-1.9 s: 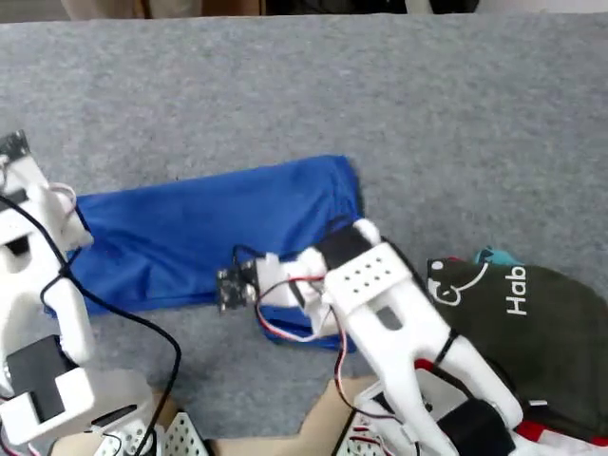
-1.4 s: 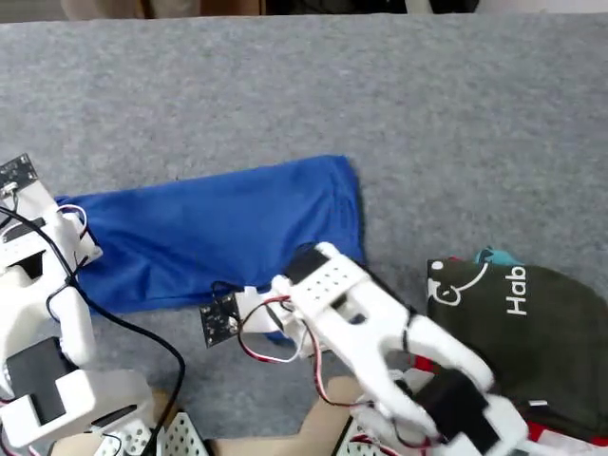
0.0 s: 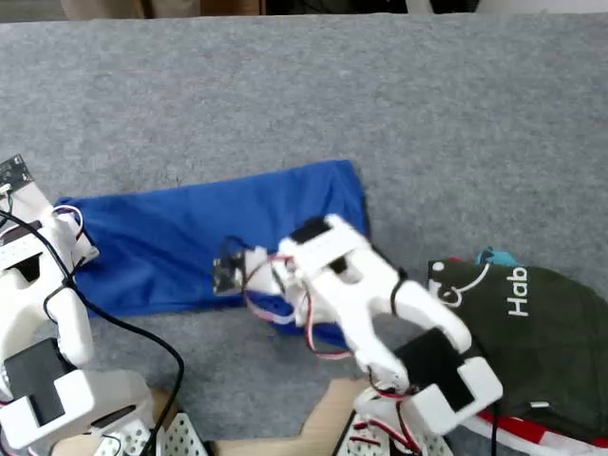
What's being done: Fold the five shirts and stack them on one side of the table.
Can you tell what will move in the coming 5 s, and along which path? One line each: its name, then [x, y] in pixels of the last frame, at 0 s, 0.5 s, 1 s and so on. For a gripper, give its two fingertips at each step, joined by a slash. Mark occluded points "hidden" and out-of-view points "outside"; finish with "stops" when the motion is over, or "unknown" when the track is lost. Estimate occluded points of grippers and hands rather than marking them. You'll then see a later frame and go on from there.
blue shirt: [217, 248] [211, 240] [205, 238] [204, 237] [203, 237] [202, 237] [202, 237] [202, 237] [201, 237] [204, 237] [207, 237]
left gripper: [82, 261]/[69, 269] [82, 261]/[69, 269] [83, 261]/[71, 268] [85, 260]/[72, 268] [85, 260]/[72, 268] [85, 260]/[72, 268] [81, 257]/[69, 265] [75, 253]/[63, 261] [70, 248]/[57, 257] [73, 245]/[63, 253] [83, 244]/[76, 250]
right gripper: [312, 305]/[313, 313] [293, 240]/[295, 247] [279, 200]/[280, 208] [282, 191]/[281, 202] [292, 197]/[287, 212] [301, 202]/[293, 223] [314, 199]/[302, 220] [338, 203]/[323, 221] [362, 206]/[345, 223] [379, 204]/[360, 220] [391, 199]/[371, 215]

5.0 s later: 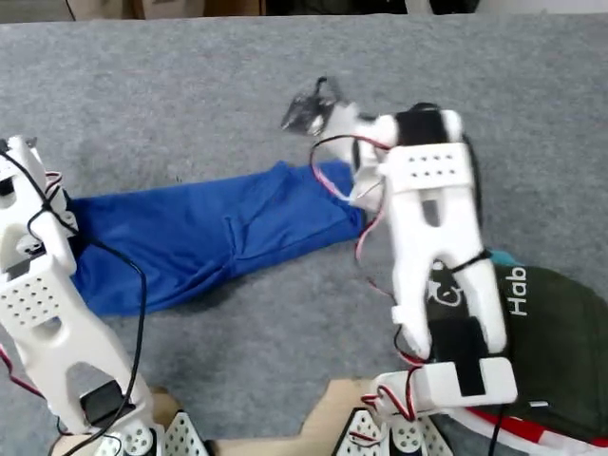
blue shirt: [207, 237] [232, 228] [254, 223] [273, 219] [278, 218] stops
left gripper: [83, 244]/[76, 250] [135, 222]/[127, 226] [222, 206]/[214, 207] [299, 192]/[290, 190] [323, 187]/[315, 185] [301, 182]/[292, 180] [279, 177]/[270, 176] [298, 205]/[289, 203] [329, 202]/[320, 200] [298, 183]/[288, 182] [298, 179]/[281, 178]
right gripper: [391, 199]/[371, 215] [465, 202]/[442, 201] [471, 208]/[450, 206] [477, 212]/[456, 209] stops

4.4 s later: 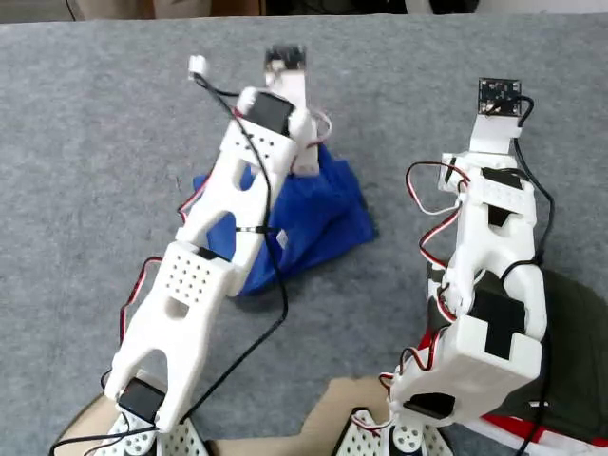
blue shirt: [279, 216] [280, 216] [280, 217] [280, 217] [284, 215] [294, 209] [304, 205] [304, 205] stops
left gripper: [298, 183]/[289, 182] [298, 180]/[283, 178] [297, 176]/[276, 174] [218, 181]/[199, 183] [197, 194]/[181, 197] [197, 194]/[181, 197] [197, 190]/[182, 193] stops
right gripper: [477, 212]/[456, 209] [480, 213]/[460, 209] [483, 215]/[463, 209] [418, 190]/[397, 194] [349, 169]/[333, 179] [347, 166]/[338, 171] [359, 162]/[345, 169] [386, 215]/[363, 224] [385, 239]/[361, 246] [364, 229]/[341, 232] [344, 219]/[321, 218]

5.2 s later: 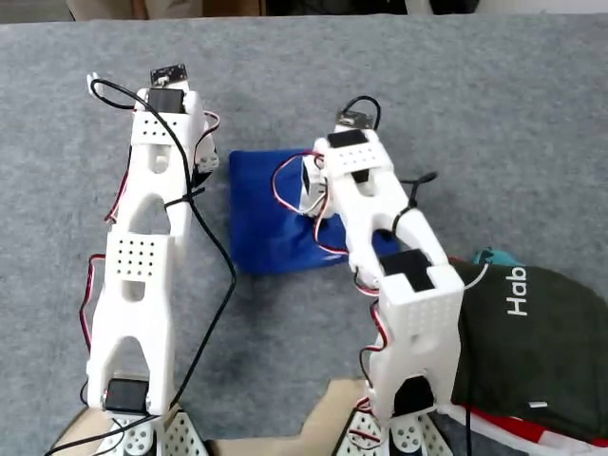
blue shirt: [309, 208] [307, 206] [304, 205] [302, 203] [344, 199] [390, 209] [453, 268] [510, 302] [525, 318] stops
left gripper: [199, 186]/[184, 189] [199, 186]/[184, 189] [199, 186]/[184, 189] [199, 186]/[184, 189] [162, 180]/[148, 184] [132, 175]/[118, 179] [130, 174]/[117, 179] [130, 174]/[117, 179] [131, 175]/[117, 180] [127, 165]/[113, 170] [115, 176]/[96, 183]
right gripper: [335, 215]/[313, 213] [333, 211]/[315, 210] [330, 207]/[317, 207] [328, 203]/[319, 204] [365, 192]/[357, 192] [409, 196]/[401, 195] [487, 261]/[481, 256] [566, 323]/[562, 315] [589, 355]/[586, 343] [598, 352]/[593, 333] [529, 314]/[514, 304]

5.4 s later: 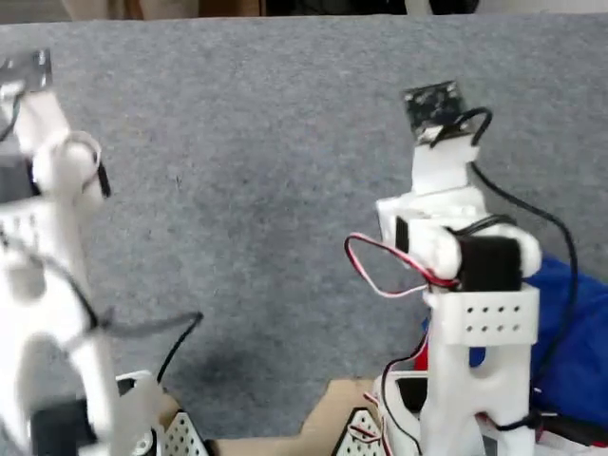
left gripper: [105, 199]/[79, 210] [128, 303]/[107, 309] [148, 347]/[130, 352] [151, 353]/[134, 358] stops
right gripper: [433, 276]/[408, 279] [415, 320]/[392, 326] [405, 345]/[386, 352] [405, 351]/[386, 359] stops

